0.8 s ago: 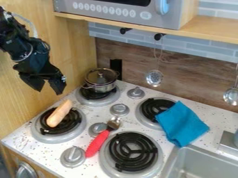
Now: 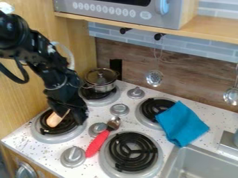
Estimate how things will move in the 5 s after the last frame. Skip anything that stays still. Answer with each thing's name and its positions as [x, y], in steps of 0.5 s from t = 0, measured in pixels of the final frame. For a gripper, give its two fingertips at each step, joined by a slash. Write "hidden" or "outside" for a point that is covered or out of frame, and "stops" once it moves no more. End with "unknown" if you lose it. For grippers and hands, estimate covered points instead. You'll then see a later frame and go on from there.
black robot gripper: [62, 117]/[81, 124] [74, 130]/[92, 138] [83, 142]/[101, 152] [85, 141]/[101, 150] [90, 144]/[98, 149] [92, 142]/[100, 147] [102, 132]/[106, 135] [101, 125]/[112, 130] [93, 123]/[114, 129] [90, 126]/[112, 129] [88, 130]/[111, 131]

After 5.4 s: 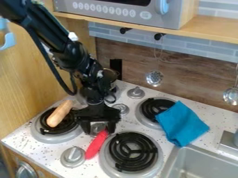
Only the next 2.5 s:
red-handled spoon: [102, 138] [101, 137] [99, 138] [99, 136] [105, 120] [99, 109]
black robot gripper: [87, 134]/[111, 133] [90, 137]/[109, 136] [94, 135]/[106, 135] [98, 131]/[104, 131] [105, 115]/[111, 115] [100, 105]/[106, 105]

